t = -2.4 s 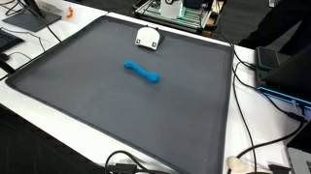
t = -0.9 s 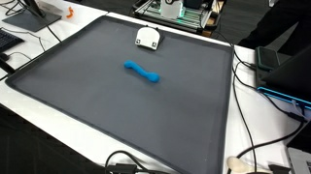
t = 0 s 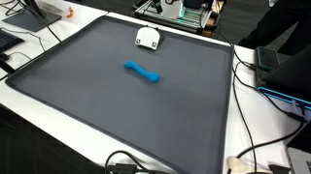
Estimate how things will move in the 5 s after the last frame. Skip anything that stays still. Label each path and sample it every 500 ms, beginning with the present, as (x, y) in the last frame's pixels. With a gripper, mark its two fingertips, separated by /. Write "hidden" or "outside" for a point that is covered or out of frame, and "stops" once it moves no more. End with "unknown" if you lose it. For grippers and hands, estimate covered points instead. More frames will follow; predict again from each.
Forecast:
white dough scraper: (148, 38) (148, 38) (148, 38) (148, 38) (148, 38) (147, 38) (147, 38) (146, 37) (145, 34) (146, 22) (150, 16)
gripper: (158, 9)/(160, 13) (159, 20)/(158, 26) (158, 25)/(157, 32) (155, 28)/(153, 36) (153, 30)/(150, 37) (152, 32)/(150, 38) (152, 35)/(151, 38) (150, 36)/(150, 36) (149, 34)/(149, 34) (152, 21)/(152, 22) (155, 9)/(155, 9)

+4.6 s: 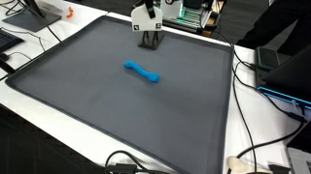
white dough scraper: (147, 18) (151, 16) (151, 27) (149, 31) (150, 35) (152, 47) (153, 61) (151, 69) (149, 72) stops
gripper: (152, 17)/(152, 18) (156, 11)/(156, 11) (154, 23)/(155, 24) (152, 24)/(152, 25) (152, 25)/(153, 26) (156, 43)/(157, 43) (157, 55)/(158, 55) (153, 61)/(154, 62) (152, 65)/(153, 65) stops

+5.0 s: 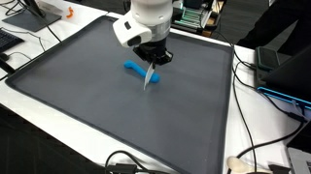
white dough scraper: (150, 74) (150, 75) (150, 75) (151, 73) (152, 70) (153, 68) (152, 64) (148, 58) (146, 58) (144, 61) (143, 64)
gripper: (152, 67)/(153, 67) (152, 67)/(153, 67) (152, 67)/(153, 67) (152, 66)/(153, 66) (153, 62)/(154, 62) (155, 59)/(156, 60) (154, 55)/(155, 55) (151, 49)/(152, 50) (148, 49)/(149, 50) (146, 54)/(147, 54) (145, 57)/(146, 57)

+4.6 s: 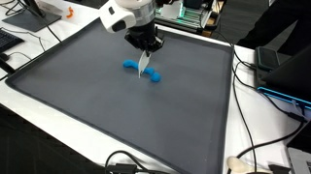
white dough scraper: (144, 62) (143, 65) (142, 67) (142, 69) (143, 70) (144, 67) (145, 64) (145, 61) (143, 56) (140, 53) (137, 53)
gripper: (146, 55)/(147, 55) (145, 58)/(146, 58) (144, 60)/(145, 60) (145, 61)/(146, 62) (145, 62)/(146, 62) (145, 60)/(146, 60) (146, 56)/(147, 57) (147, 53)/(148, 53) (146, 48)/(147, 48) (142, 45)/(143, 46) (139, 46)/(140, 46)

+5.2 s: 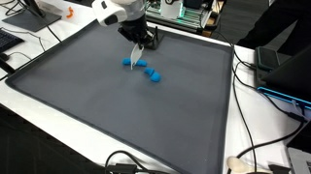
gripper: (139, 47)/(140, 48) (138, 51)/(139, 51) (139, 53)/(140, 53) (139, 54)/(140, 54) (139, 53)/(140, 54) (140, 52)/(141, 52) (141, 50)/(141, 50) (141, 48)/(142, 48) (140, 44)/(141, 44) (136, 42)/(137, 43) (133, 44)/(133, 44)

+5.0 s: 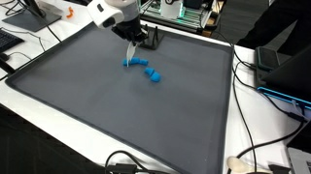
white dough scraper: (131, 52) (131, 56) (131, 59) (132, 59) (131, 58) (131, 58) (131, 56) (132, 55) (133, 52) (136, 44) (140, 36)
gripper: (133, 44)/(133, 44) (132, 48)/(133, 48) (132, 50)/(133, 50) (133, 51)/(134, 51) (132, 50)/(133, 50) (132, 49)/(133, 49) (133, 47)/(133, 47) (133, 46)/(134, 46) (132, 44)/(133, 44) (134, 39)/(134, 39) (142, 29)/(143, 29)

